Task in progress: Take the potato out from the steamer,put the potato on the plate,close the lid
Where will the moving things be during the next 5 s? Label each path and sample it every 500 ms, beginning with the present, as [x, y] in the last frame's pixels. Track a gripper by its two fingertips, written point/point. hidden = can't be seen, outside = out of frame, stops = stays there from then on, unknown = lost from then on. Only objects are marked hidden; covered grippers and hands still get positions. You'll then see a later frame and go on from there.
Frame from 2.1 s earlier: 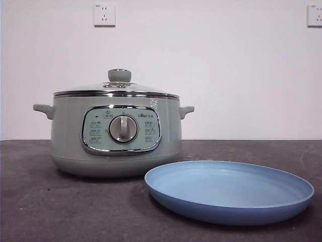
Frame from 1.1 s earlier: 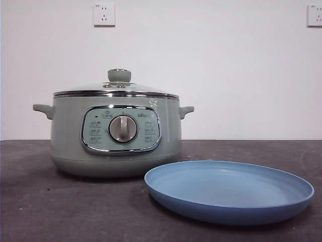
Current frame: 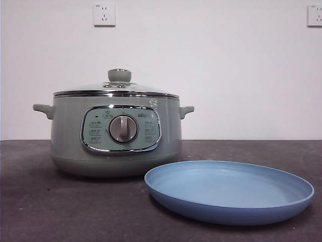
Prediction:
glass lid with knob: [117, 87] [117, 87] [117, 87] [117, 87] [117, 87] [117, 87] [117, 87] [117, 87] [116, 85] [109, 64] [74, 25]
left gripper: outside outside outside outside [84, 53]/[113, 35] [104, 73]/[133, 62] [108, 81]/[136, 75] [112, 80]/[131, 77] [111, 76]/[129, 74] [103, 51]/[122, 49] outside

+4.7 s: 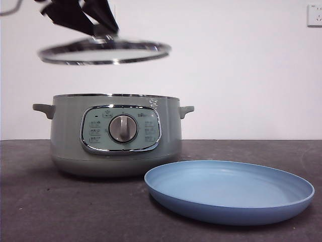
glass lid with knob: [104, 48] [61, 14] hidden hidden hidden hidden hidden hidden hidden hidden [90, 44]
orange-brown potato: hidden hidden hidden hidden hidden hidden [168, 22] [212, 61] [229, 156] [230, 173] [229, 173]
left gripper: [97, 34]/[117, 32] outside outside outside outside outside outside outside outside outside [82, 27]/[104, 26]
right gripper: outside [174, 0]/[204, 34] [131, 27]/[169, 56] [104, 87]/[144, 101] [99, 122]/[139, 127] [110, 125]/[136, 128] [146, 28]/[179, 30] [192, 52]/[230, 50] [207, 150]/[243, 143] [201, 141]/[247, 141] [196, 122]/[249, 126]

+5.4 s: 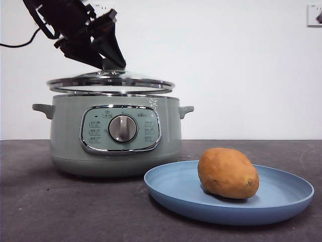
glass lid with knob: [111, 80] [116, 85] stops
left gripper: [106, 69]/[125, 67] [111, 77]/[130, 75] [112, 79]/[133, 76] [111, 81]/[135, 77] [98, 48]/[128, 39] outside outside outside outside outside outside
right gripper: outside outside outside outside outside [312, 29]/[315, 33] [293, 24]/[297, 29] [280, 6]/[286, 13] stops

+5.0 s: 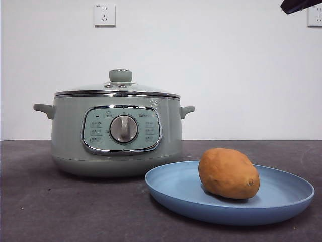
right gripper: [281, 7]/[287, 14] [281, 7]/[287, 14] [281, 7]/[287, 14] [281, 7]/[287, 14] [281, 7]/[287, 14] [281, 7]/[287, 14] [290, 5]/[296, 11] outside outside outside outside

